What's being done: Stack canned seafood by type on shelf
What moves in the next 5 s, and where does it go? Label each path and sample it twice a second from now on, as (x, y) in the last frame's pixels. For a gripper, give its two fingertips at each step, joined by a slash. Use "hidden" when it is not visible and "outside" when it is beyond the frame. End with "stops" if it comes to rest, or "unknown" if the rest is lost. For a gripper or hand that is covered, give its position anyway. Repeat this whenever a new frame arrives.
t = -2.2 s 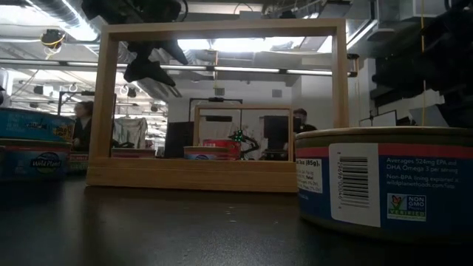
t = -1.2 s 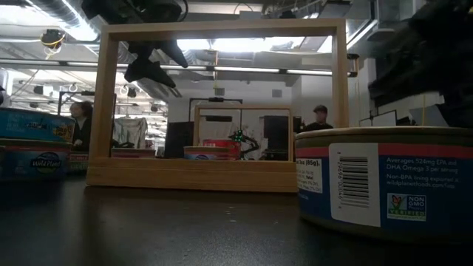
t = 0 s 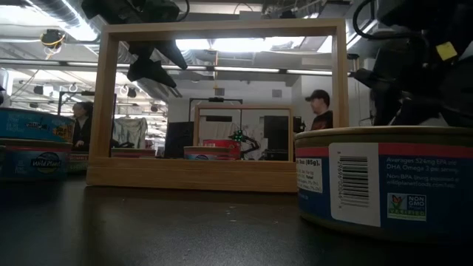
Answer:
light blue tuna can: hidden hidden (334, 129) (292, 123) (271, 144) (267, 156) (266, 162) stops
right gripper: (373, 140)/(392, 142) (368, 139)/(406, 139) (345, 125)/(437, 126) (305, 120)/(377, 116) (286, 141)/(344, 137) (280, 151)/(332, 148) (287, 148)/(336, 148) (330, 137)/(373, 140) (374, 126)/(410, 132) (398, 131)/(434, 136) (398, 137)/(433, 140)

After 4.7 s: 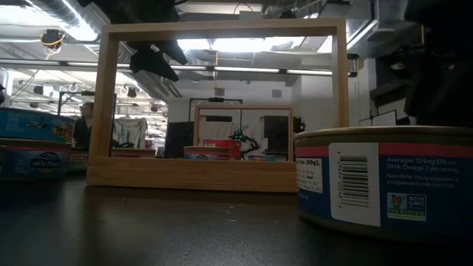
light blue tuna can: hidden hidden hidden hidden hidden (309, 120) (281, 125) (269, 140) (268, 146) stops
left gripper: (177, 80)/(186, 64) (177, 80)/(186, 64) (177, 80)/(186, 64) (177, 80)/(186, 64) (177, 80)/(186, 64) (177, 80)/(186, 64) (178, 80)/(187, 63) (179, 78)/(188, 62) (180, 78)/(188, 61) (175, 81)/(183, 66) (164, 97)/(169, 83)
right gripper: (403, 137)/(440, 140) (395, 137)/(429, 140) (394, 138)/(431, 140) (390, 138)/(431, 139) (368, 129)/(424, 122) (325, 116)/(402, 100) (291, 121)/(361, 111) (277, 138)/(332, 126) (275, 143)/(332, 127) (272, 142)/(332, 127) (276, 134)/(334, 123)

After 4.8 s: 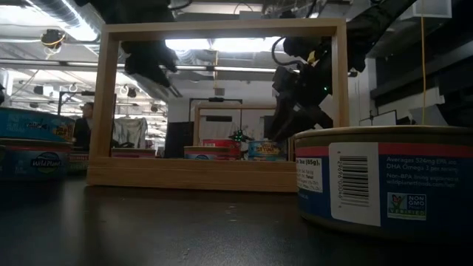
pink and navy salmon can: (133, 160) (133, 160) (133, 160) (133, 160) (134, 160) (137, 159) (142, 158) (156, 150) (178, 134) (196, 123) (204, 125)
left gripper: (169, 86)/(176, 71) (156, 113)/(159, 101) (144, 141)/(143, 132) (136, 157)/(134, 150) (137, 157)/(135, 150) (140, 156)/(138, 150) (143, 151)/(143, 146) (157, 141)/(157, 138) (177, 122)/(178, 119) (194, 108)/(195, 105) (202, 111)/(203, 108)
right gripper: (269, 140)/(332, 127) (287, 125)/(337, 117) (305, 109)/(343, 107) (327, 103)/(356, 105) (352, 113)/(377, 117) (369, 127)/(395, 128) (384, 142)/(421, 142) stops

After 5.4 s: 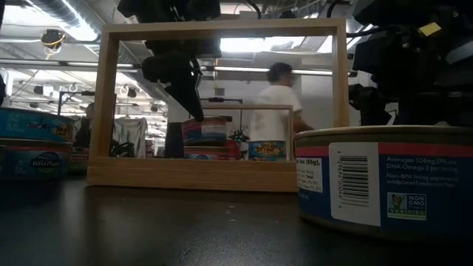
left gripper: (200, 122)/(202, 117) (200, 122)/(204, 117) (201, 119)/(206, 114) (202, 117)/(207, 112) (202, 117)/(207, 112) (202, 117)/(207, 112) (202, 117)/(208, 112) (203, 115)/(208, 110) (206, 104)/(210, 100) (208, 87)/(211, 82) (216, 81)/(220, 76)
right gripper: (381, 143)/(414, 143) (381, 143)/(414, 143) (388, 142)/(421, 142) (392, 139)/(424, 139) (392, 133)/(421, 133) (406, 141)/(439, 141) (401, 146)/(432, 146) (394, 146)/(420, 146) (381, 140)/(399, 137) (371, 133)/(384, 129) (354, 132)/(366, 127)

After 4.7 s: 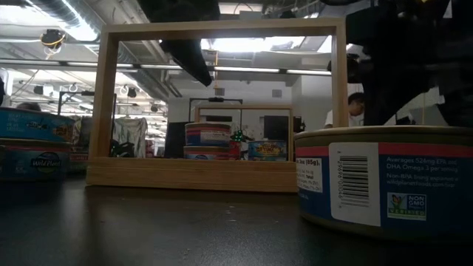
red seafood tin: hidden (325, 140) (325, 142) (325, 142) hidden hidden hidden (445, 117) (459, 121) (464, 128) hidden
left gripper: (208, 86)/(211, 81) (221, 77)/(225, 72) (240, 88)/(244, 83) (265, 95)/(270, 91) (270, 96)/(274, 92) stops
right gripper: (367, 132)/(380, 127) (346, 133)/(356, 127) (340, 134)/(349, 129) (340, 134)/(349, 129) (360, 134)/(369, 130) (384, 134)/(395, 130) (412, 117)/(430, 108) (440, 100)/(466, 85) (453, 106)/(472, 91) (457, 113)/(472, 100) (452, 126)/(472, 118)

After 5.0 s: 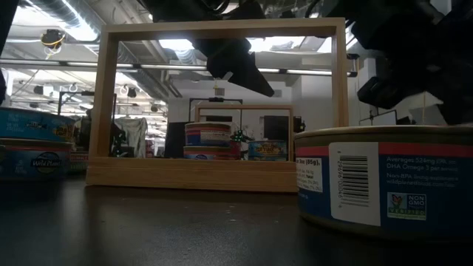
red seafood tin: hidden hidden hidden hidden hidden hidden hidden hidden (412, 129) (436, 128) (441, 133)
right gripper: (452, 126)/(472, 118) (449, 127)/(472, 125) (447, 125)/(472, 129) (449, 123)/(472, 129) (451, 129)/(472, 132) (440, 133)/(466, 134) (414, 137)/(447, 137) (405, 118)/(429, 117) (399, 105)/(419, 102) (403, 112)/(433, 101) (405, 117)/(436, 106)

